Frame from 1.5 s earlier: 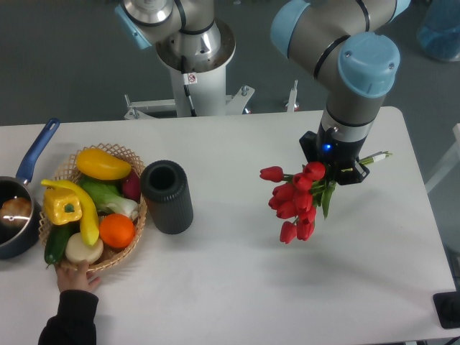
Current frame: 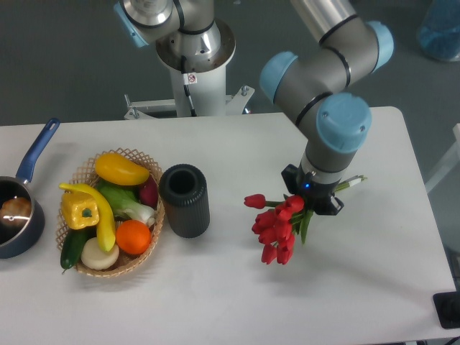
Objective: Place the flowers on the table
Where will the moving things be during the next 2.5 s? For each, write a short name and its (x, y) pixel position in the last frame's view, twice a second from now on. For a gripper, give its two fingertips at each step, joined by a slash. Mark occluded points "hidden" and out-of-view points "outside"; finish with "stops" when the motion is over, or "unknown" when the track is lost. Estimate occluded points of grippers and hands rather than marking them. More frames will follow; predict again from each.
bunch of red tulips: (288, 220) (281, 229) (269, 222) (267, 222) (269, 225) (269, 226)
gripper: (303, 208)/(303, 208) (296, 217)/(295, 216) (312, 226)/(279, 203) (318, 227)/(283, 204) (340, 223)/(303, 200) (378, 213)/(339, 190)

